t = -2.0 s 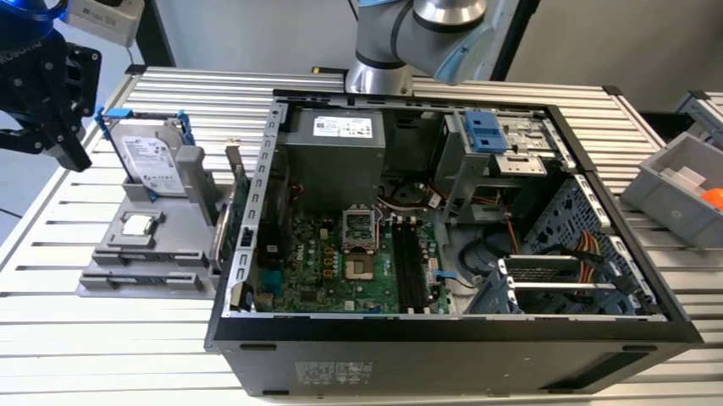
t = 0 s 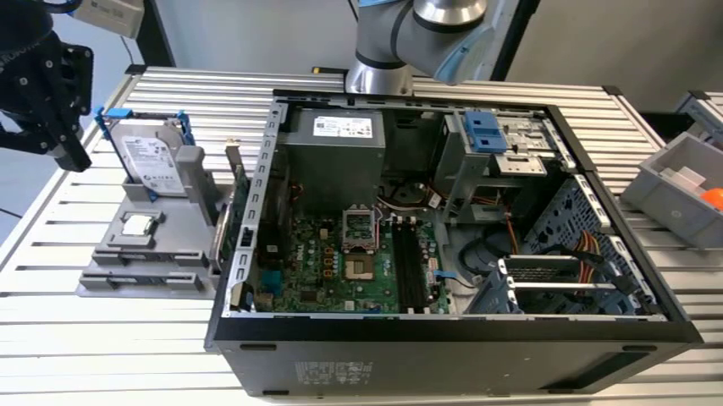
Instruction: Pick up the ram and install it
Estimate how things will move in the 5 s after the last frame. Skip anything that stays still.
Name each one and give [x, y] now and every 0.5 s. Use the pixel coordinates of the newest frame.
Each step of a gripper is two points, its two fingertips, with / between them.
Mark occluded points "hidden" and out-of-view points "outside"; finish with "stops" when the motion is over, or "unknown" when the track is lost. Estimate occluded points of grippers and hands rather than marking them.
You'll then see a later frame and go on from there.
gripper: [77, 164]/[77, 164] [80, 161]/[80, 161] [82, 158]/[82, 158] [81, 159]/[81, 159] [80, 159]/[80, 159] [80, 159]/[80, 159] [80, 159]/[80, 159] [85, 119]/[59, 184] stops

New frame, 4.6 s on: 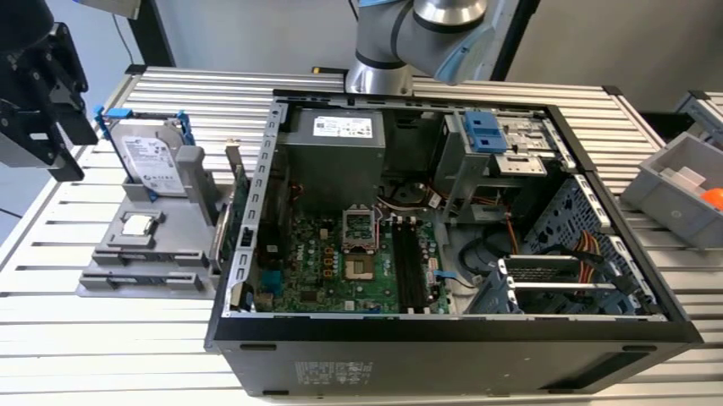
gripper: [85, 119]/[59, 184] [88, 120]/[60, 185] [92, 121]/[58, 186] [93, 121]/[58, 186] [95, 124]/[60, 189] [97, 126]/[62, 191] [97, 127]/[62, 192] [97, 127]/[63, 192] [99, 129]/[65, 194] stops

